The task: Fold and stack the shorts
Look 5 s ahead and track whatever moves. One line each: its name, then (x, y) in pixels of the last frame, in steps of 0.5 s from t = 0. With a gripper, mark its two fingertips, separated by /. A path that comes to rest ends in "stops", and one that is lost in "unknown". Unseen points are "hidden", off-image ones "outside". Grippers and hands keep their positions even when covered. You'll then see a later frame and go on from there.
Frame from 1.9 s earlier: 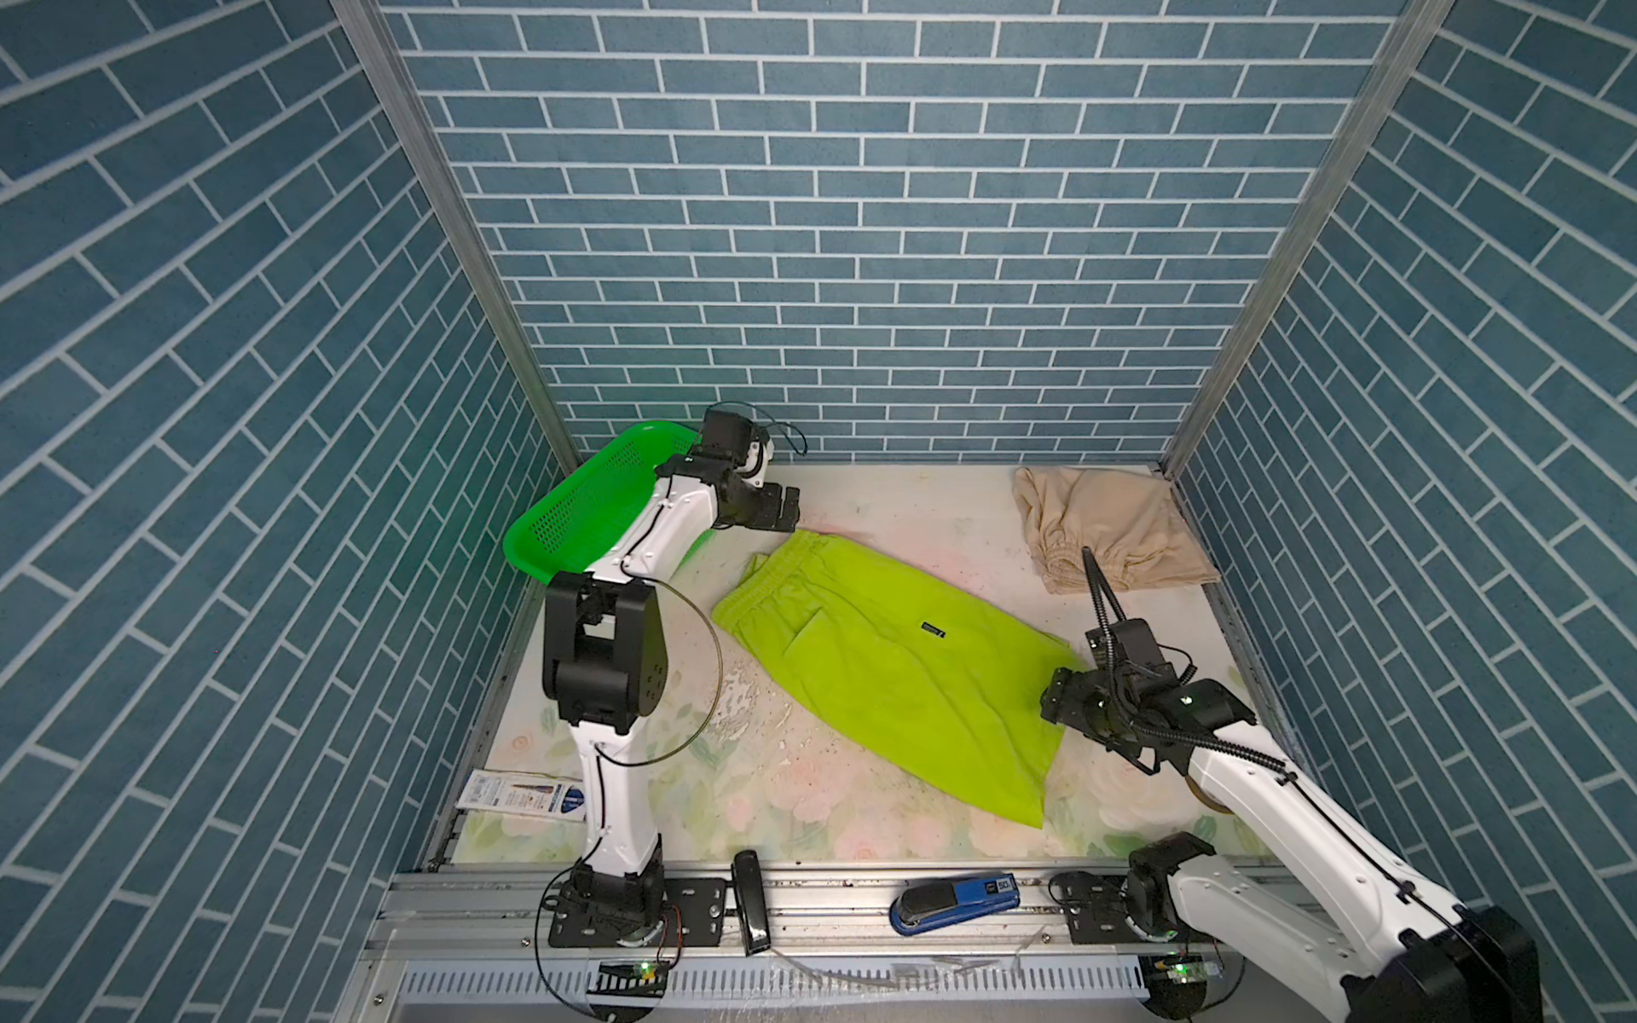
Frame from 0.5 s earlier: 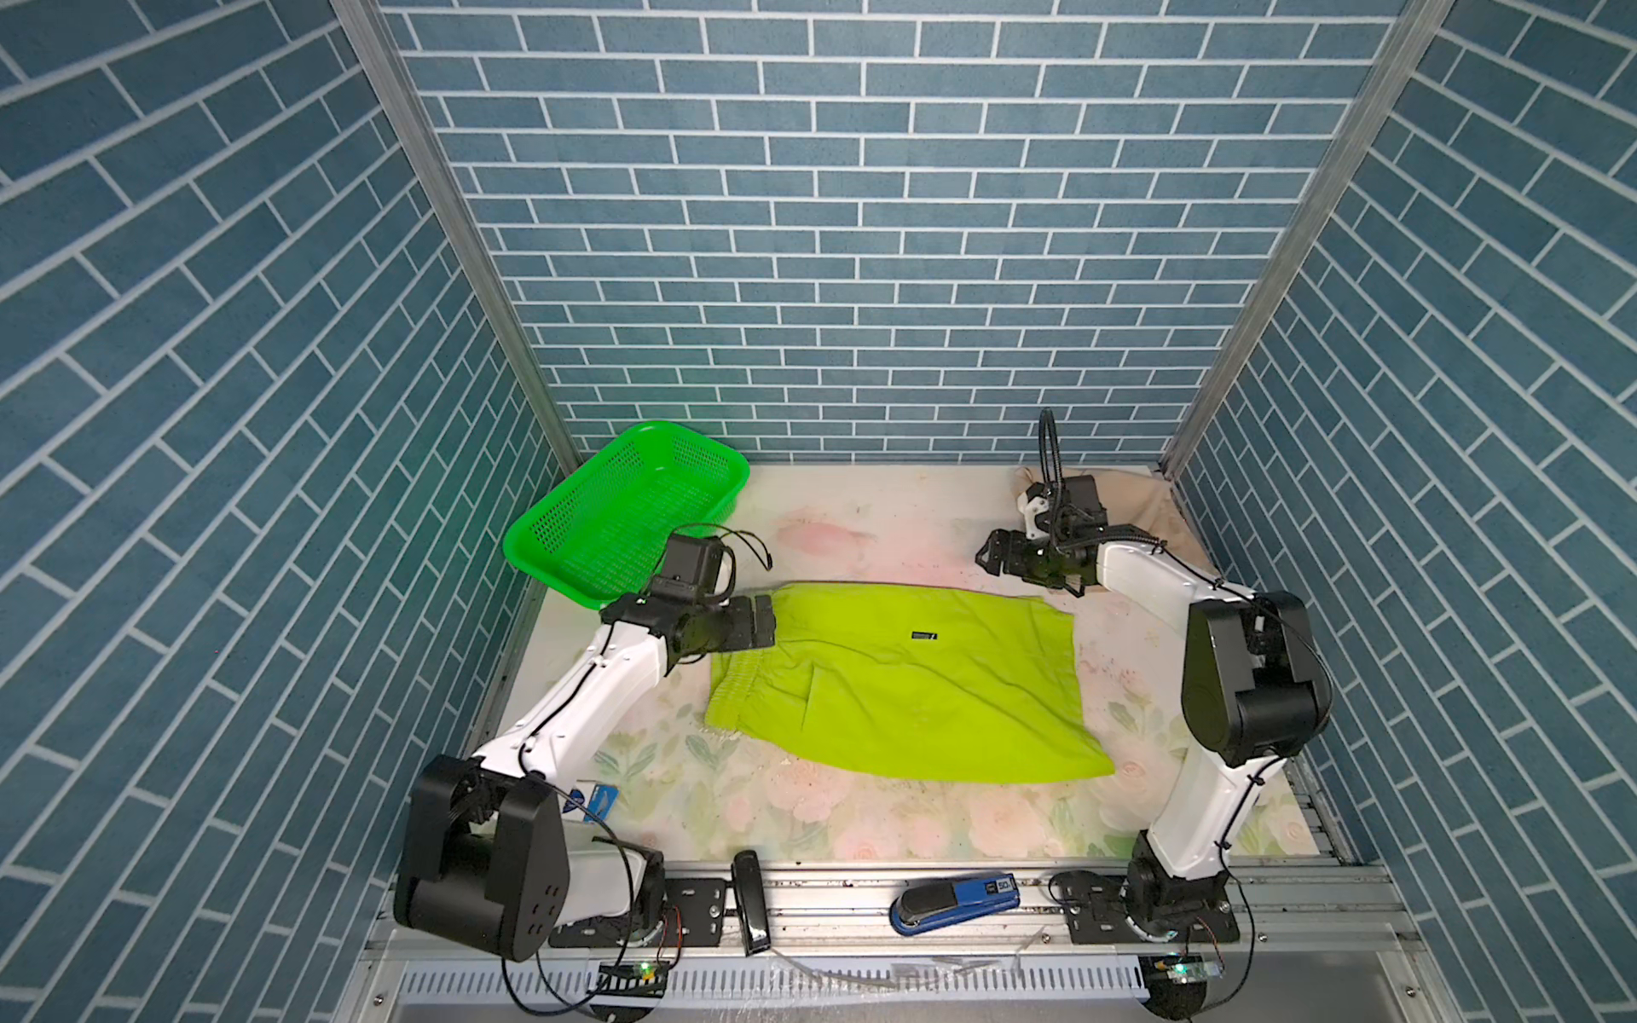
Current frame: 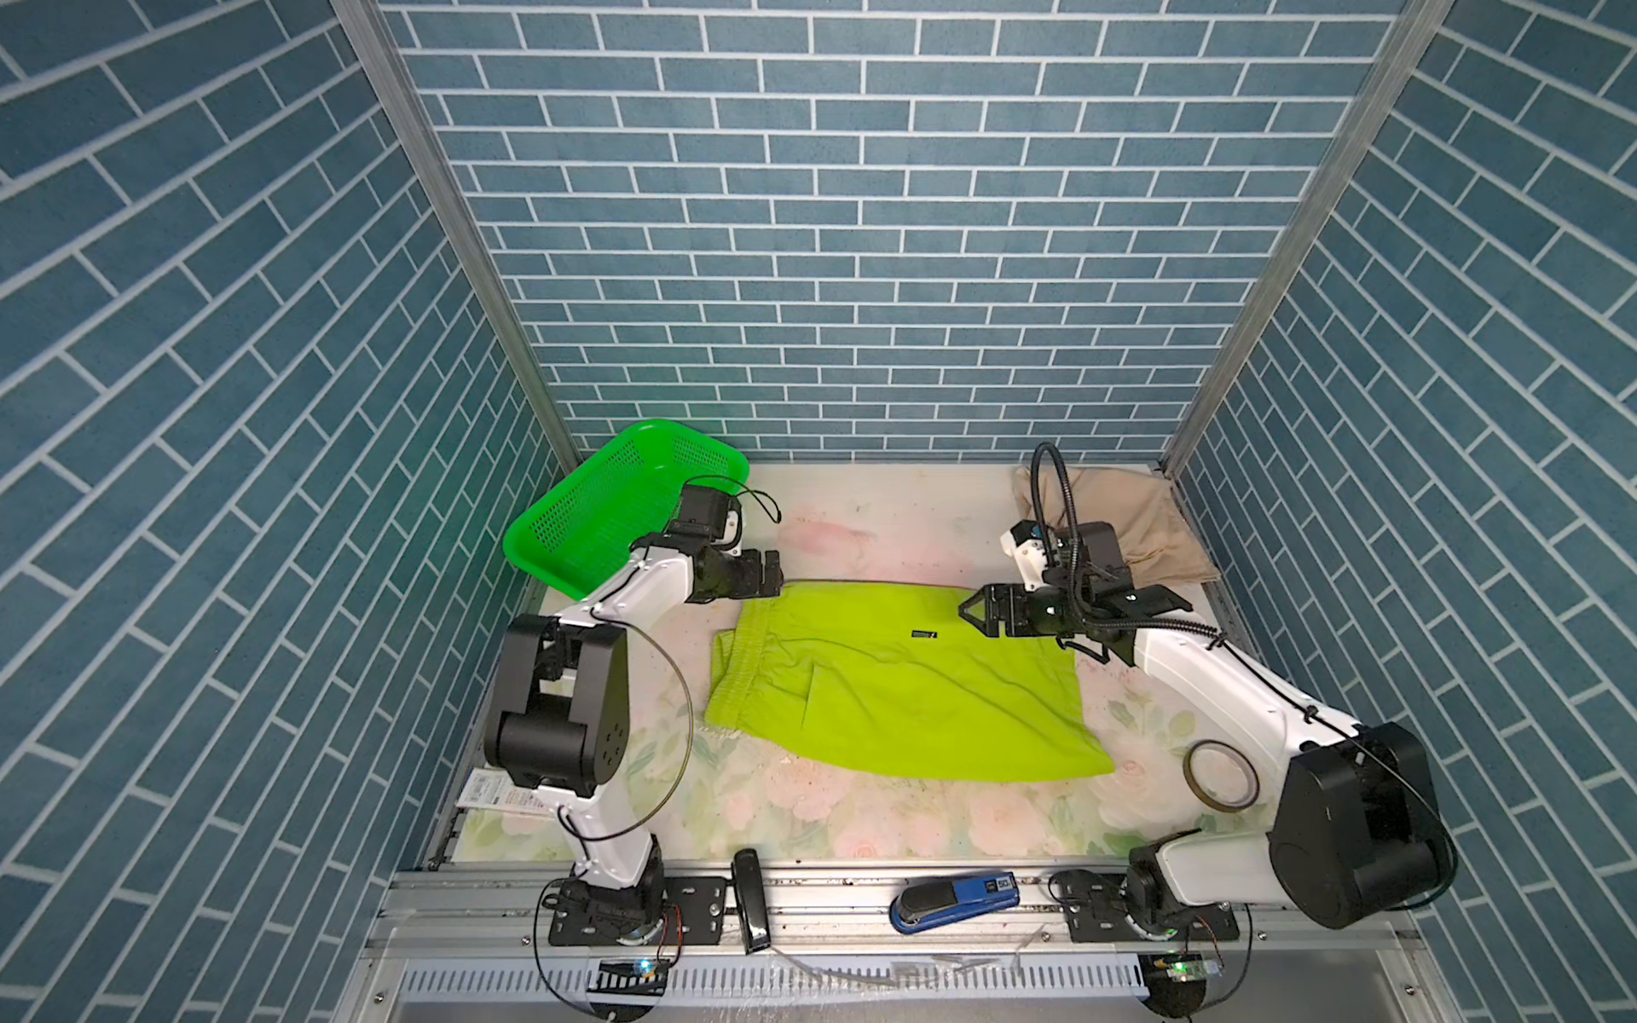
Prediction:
robot's left gripper: (726, 585)/(781, 580) (737, 608)/(788, 601) (758, 610)/(792, 603) (754, 601)/(766, 599) (726, 643)/(744, 638) (684, 613)/(747, 601) (727, 693)/(789, 677) (721, 712)/(781, 696) (720, 638)/(786, 628) (687, 642)/(754, 627) (671, 644)/(739, 630)
robot's right gripper: (962, 611)/(1001, 611) (957, 621)/(995, 621) (954, 625)/(991, 624) (960, 631)/(999, 630) (969, 643)/(1012, 644) (970, 623)/(1015, 625) (993, 668)/(1036, 679) (1006, 712)/(1048, 729) (992, 676)/(1037, 683) (964, 729)/(1009, 726) (1014, 713)/(1058, 724)

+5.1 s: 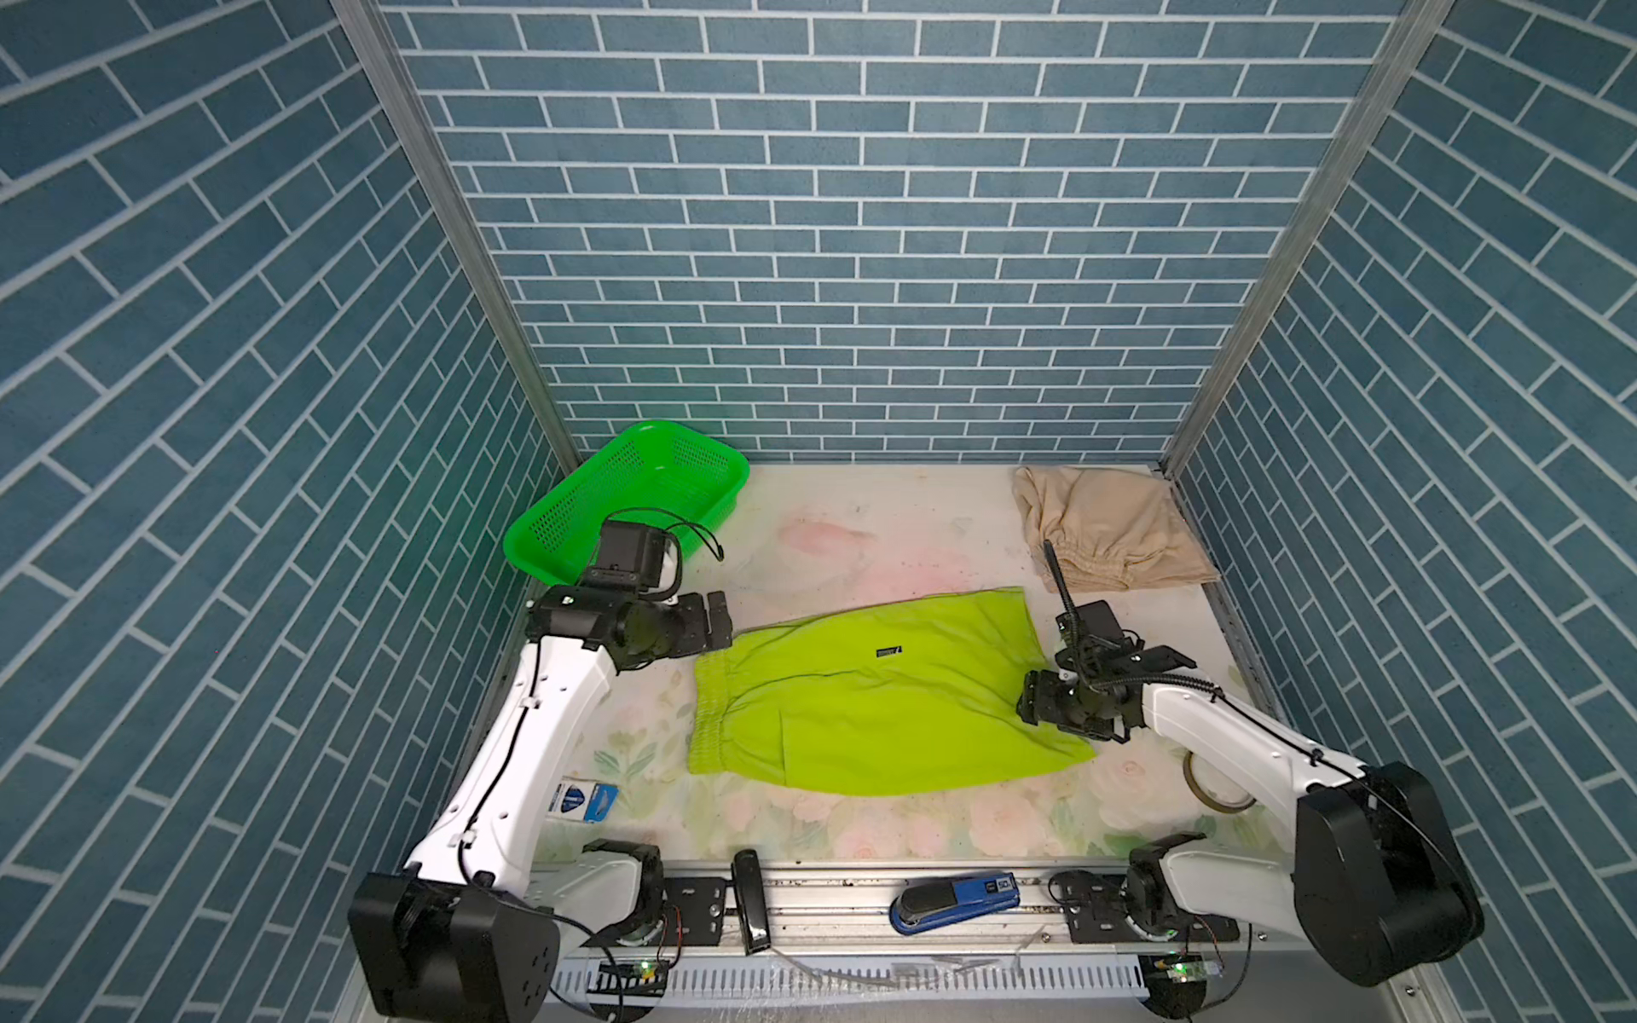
lime green shorts: (885, 696) (885, 696) (885, 696) (886, 694) (892, 692) (911, 686) (907, 688) (903, 689) (887, 690) (822, 686) (777, 685)
robot's left gripper: (662, 641)/(730, 626) (561, 630)/(628, 592) (531, 662)/(593, 614) (539, 668)/(593, 617) (539, 667)/(593, 616) (584, 675)/(624, 622) (680, 700)/(705, 646) (708, 703)/(733, 652) (731, 671)/(732, 669) (682, 621)/(685, 618) (687, 587)/(691, 585)
robot's right gripper: (1018, 711)/(1063, 722) (853, 707)/(889, 664) (705, 786)/(721, 717) (706, 782)/(713, 716) (712, 745)/(713, 741) (733, 697)/(735, 694) (722, 696)/(724, 692) (718, 699)/(720, 695) (711, 712)/(723, 689) (804, 687)/(827, 654) (903, 760)/(915, 744)

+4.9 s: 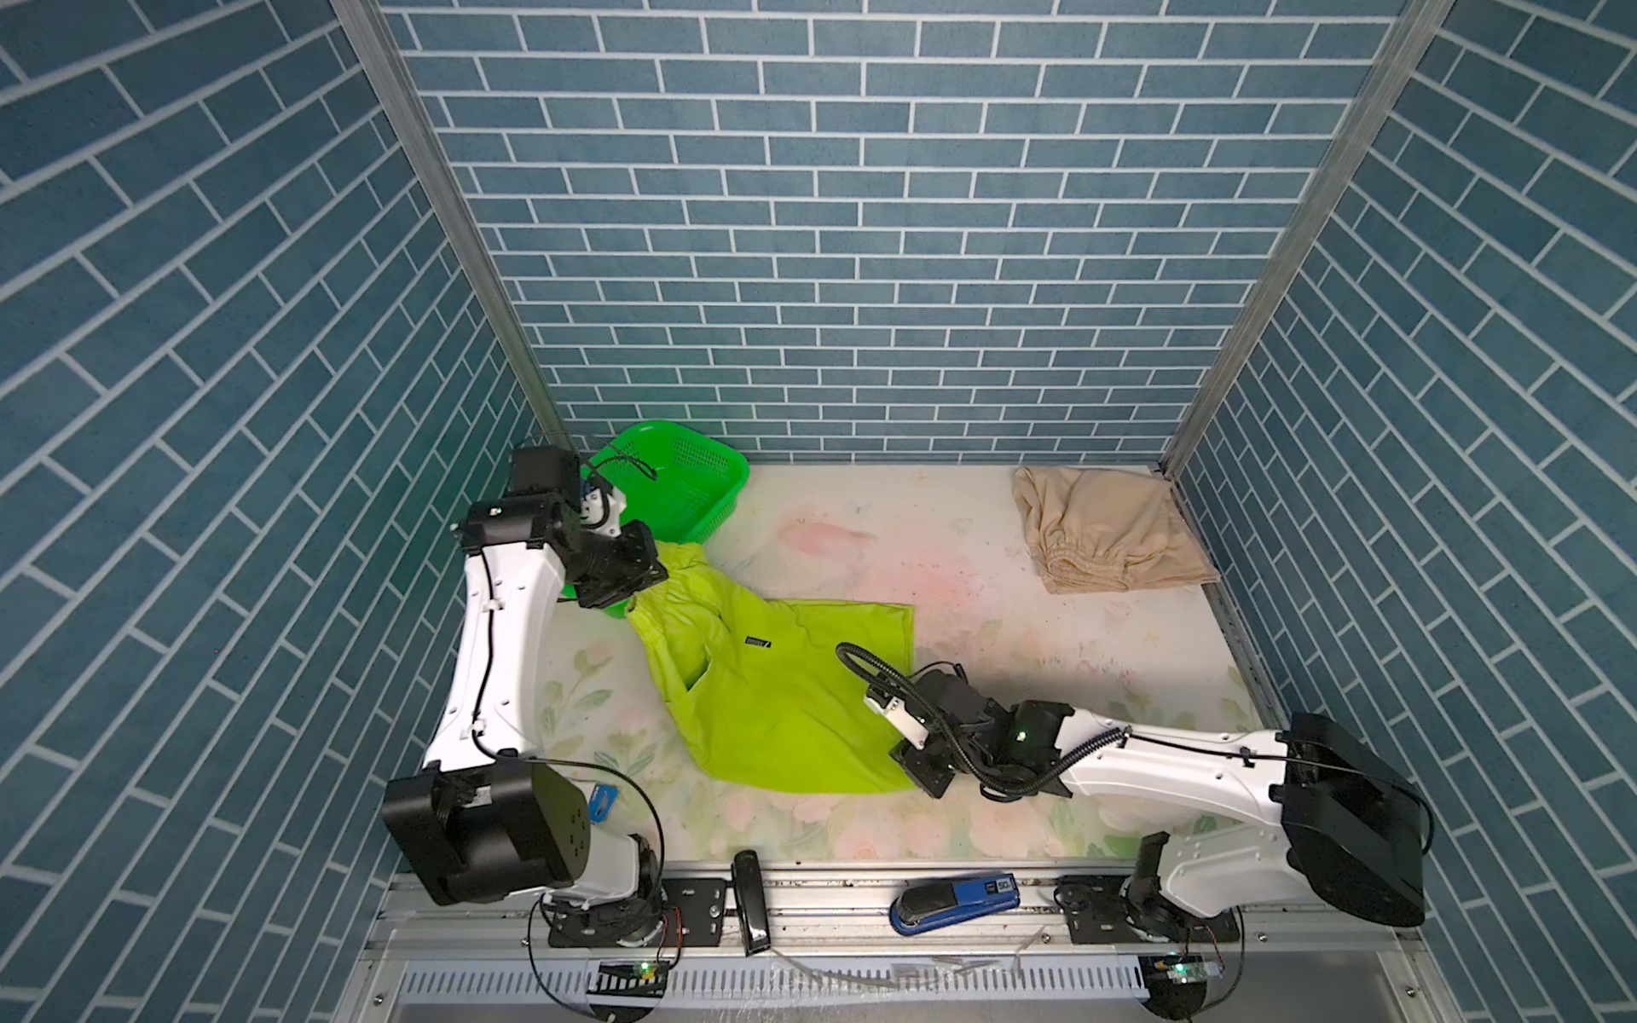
lime green shorts: (770, 683) (804, 696) (811, 701) (822, 703) (842, 703) stops
robot's left gripper: (663, 576)/(667, 574) (743, 608)/(747, 607) (793, 618)/(797, 617) (845, 621)/(849, 621) (847, 650)/(913, 655) (751, 650)/(820, 650) (713, 700)/(778, 685) (719, 700)/(782, 684) (721, 706)/(783, 690) (717, 705)/(780, 690) (699, 702)/(762, 685)
robot's right gripper: (894, 754)/(906, 735) (923, 784)/(929, 776) (911, 776)/(915, 771) (910, 777)/(915, 770) (932, 759)/(954, 737) (918, 754)/(944, 732) (946, 769)/(986, 770) (931, 760)/(965, 778) (919, 742)/(948, 764) (919, 744)/(920, 744) (902, 684)/(904, 685)

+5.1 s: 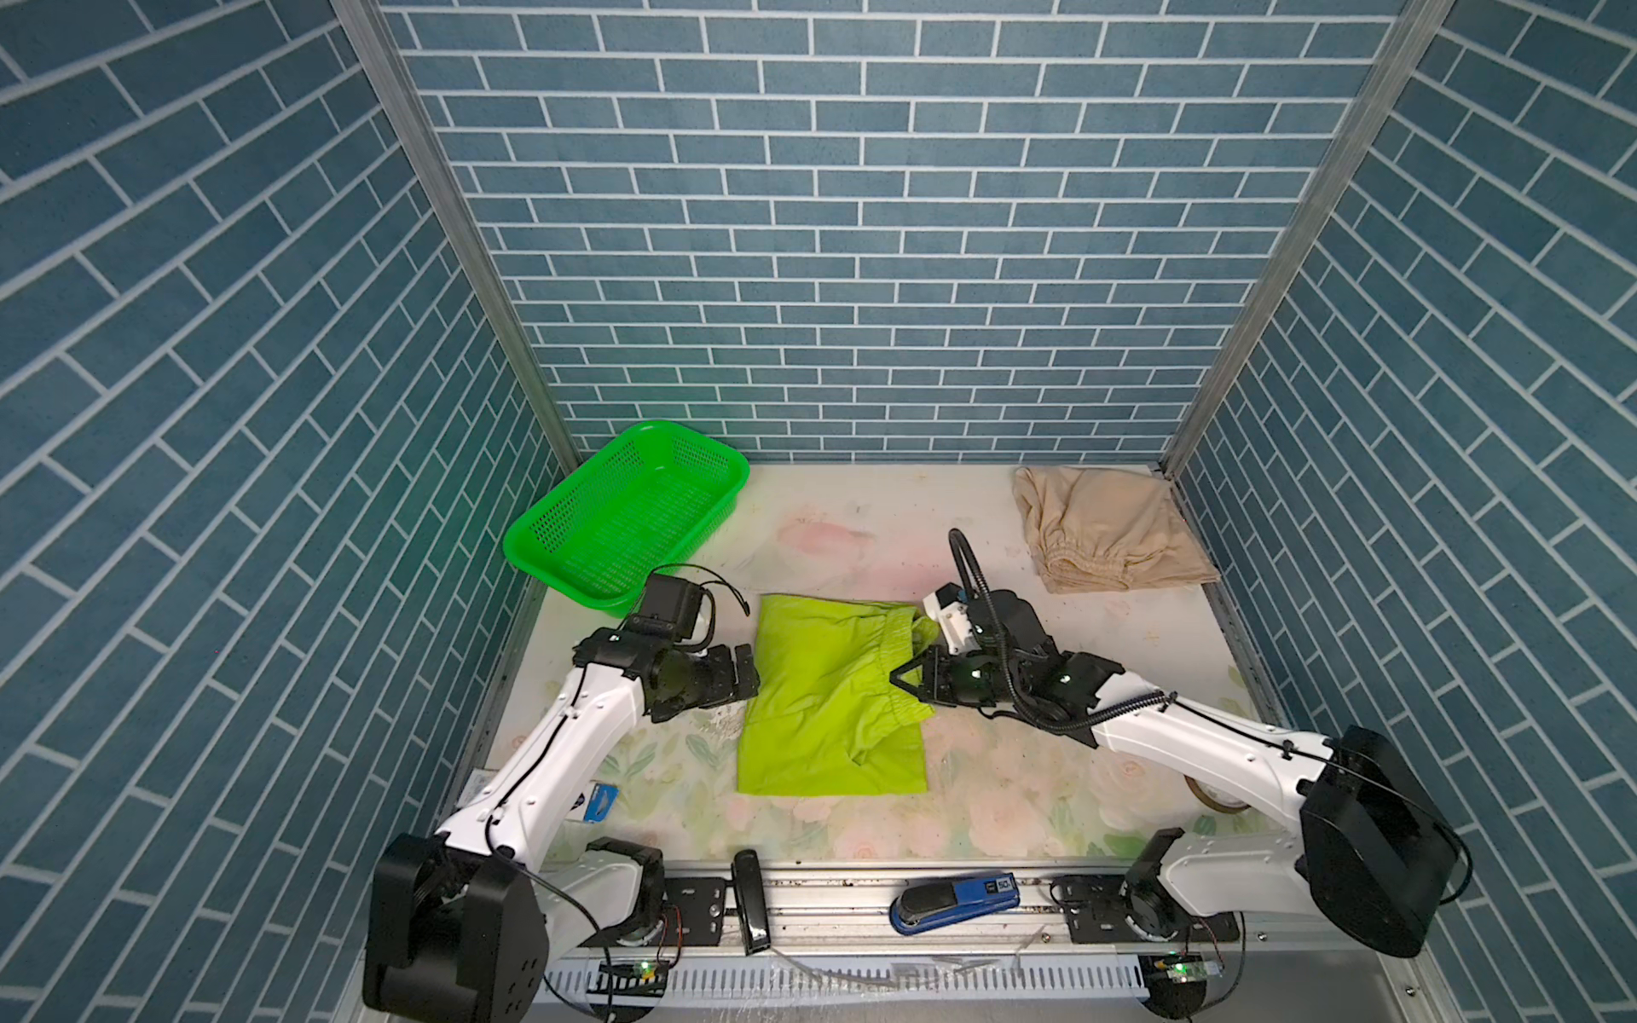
robot's left gripper: (695, 699)/(758, 681) (675, 693)/(736, 667) (656, 690)/(717, 660) (659, 694)/(719, 663) (683, 696)/(743, 670) (716, 685)/(775, 667) (739, 713)/(797, 701) (725, 702)/(787, 690) (720, 709)/(781, 694) stops
robot's right gripper: (892, 678)/(893, 679) (833, 662)/(835, 662) (766, 596)/(768, 595) (828, 705)/(829, 705) (864, 737)/(893, 729) (875, 671)/(892, 666) (873, 716)/(886, 712) (937, 556)/(986, 542) (1021, 571)/(1067, 547) (1036, 574)/(1078, 551) (1056, 579)/(1057, 578)

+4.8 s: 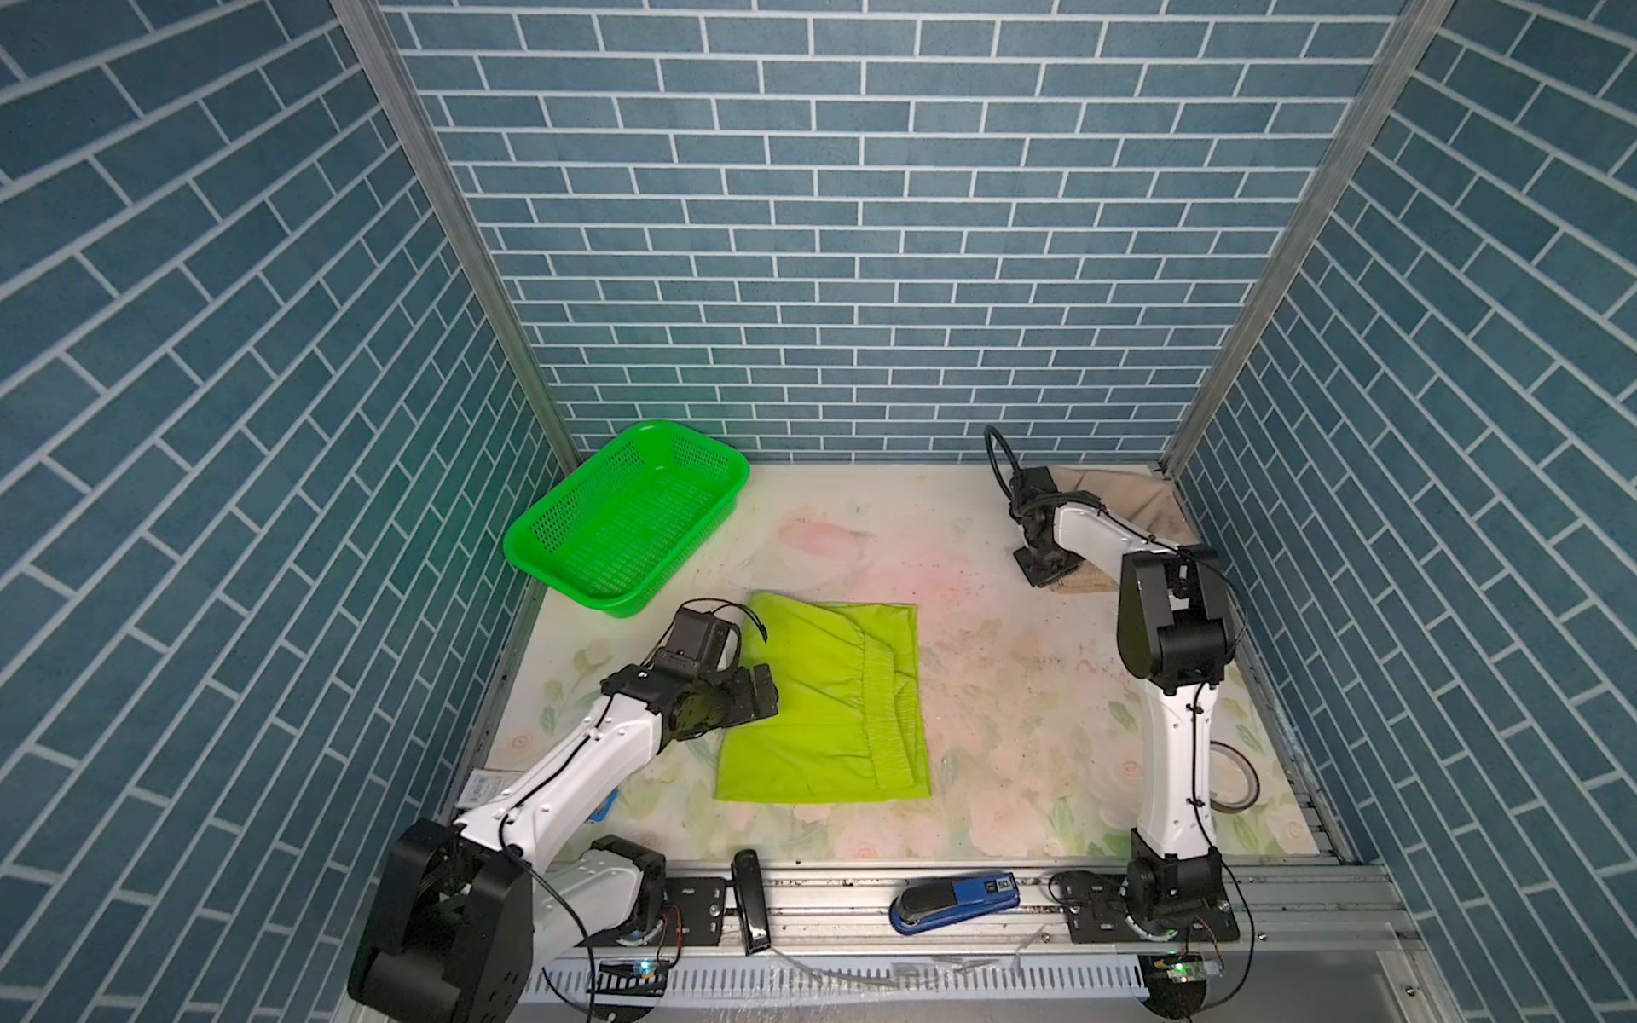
folded beige shorts: (1113, 529) (1071, 584) (1025, 627) stops
robot's left gripper: (716, 713)/(776, 696) (709, 706)/(769, 688) (703, 692)/(762, 673) (700, 686)/(757, 666) (707, 709)/(762, 686) (716, 704)/(769, 681) (747, 699)/(757, 693) (742, 703)/(752, 698) (720, 708)/(769, 686) (705, 716)/(761, 692) (705, 720)/(760, 694)
robot's right gripper: (1053, 575)/(1060, 571) (1031, 622)/(1033, 621) (967, 679)/(969, 679) (927, 680)/(967, 671) (882, 720)/(923, 714) (875, 726)/(917, 721) (881, 717)/(888, 716) (864, 710)/(891, 709) (877, 706)/(915, 704) (858, 691)/(902, 689) (843, 687)/(881, 685)

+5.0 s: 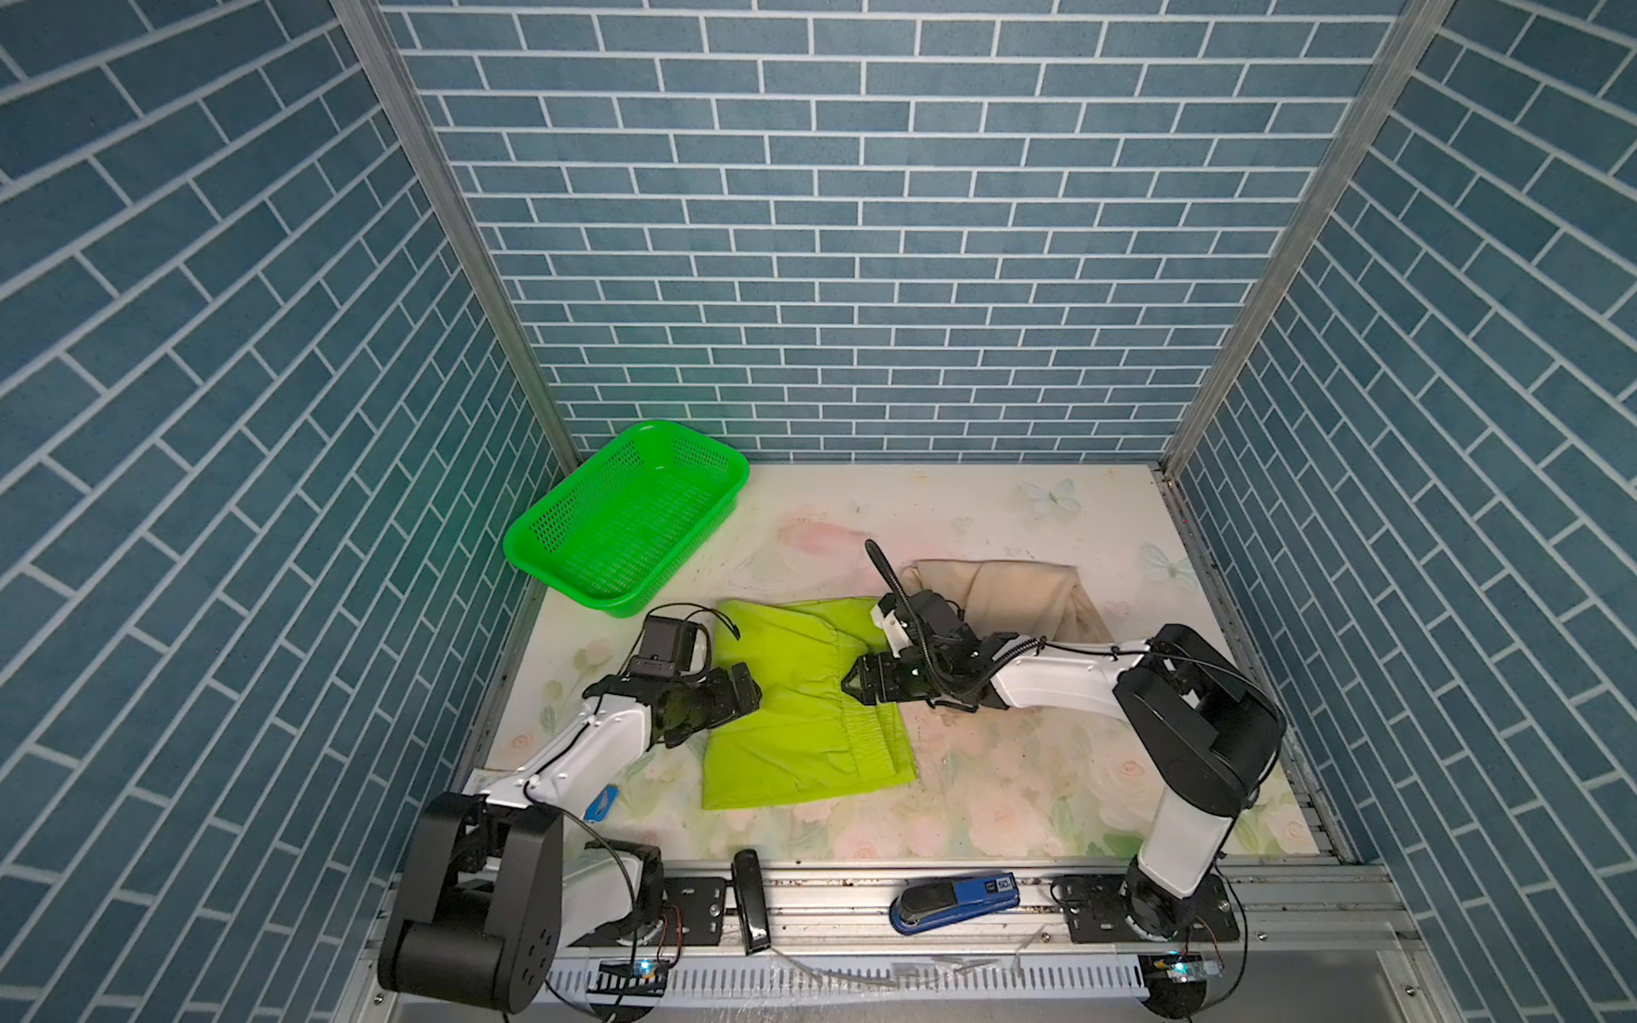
lime green shorts: (806, 701) (798, 706) (826, 673) (896, 640) (953, 636) (1010, 632) (1015, 630) (1012, 627) (1010, 627) (1032, 603) (1091, 552)
folded beige shorts: (1013, 632) (1013, 632) (1015, 637) (1021, 637) (1021, 637) (1021, 637) (1019, 636) (1016, 635) (1015, 634) (1038, 610) (1095, 559)
robot's left gripper: (705, 720)/(760, 694) (736, 712)/(747, 707) (767, 675)/(770, 673) (880, 618)/(884, 618) (953, 605)/(956, 605) (934, 635)/(969, 634) (854, 566)/(916, 562) (694, 632)/(760, 613) (692, 664)/(758, 644) (693, 665)/(759, 645) (679, 662)/(746, 641)
robot's right gripper: (843, 687)/(881, 685) (850, 687)/(852, 687) (866, 627)/(869, 628) (970, 575)/(974, 576) (1065, 569)/(1068, 571) (1057, 578)/(1076, 591) (1021, 556)/(1063, 556) (919, 683)/(965, 651) (916, 688)/(968, 654) (962, 671)/(1001, 650) (1027, 594)/(1068, 580)

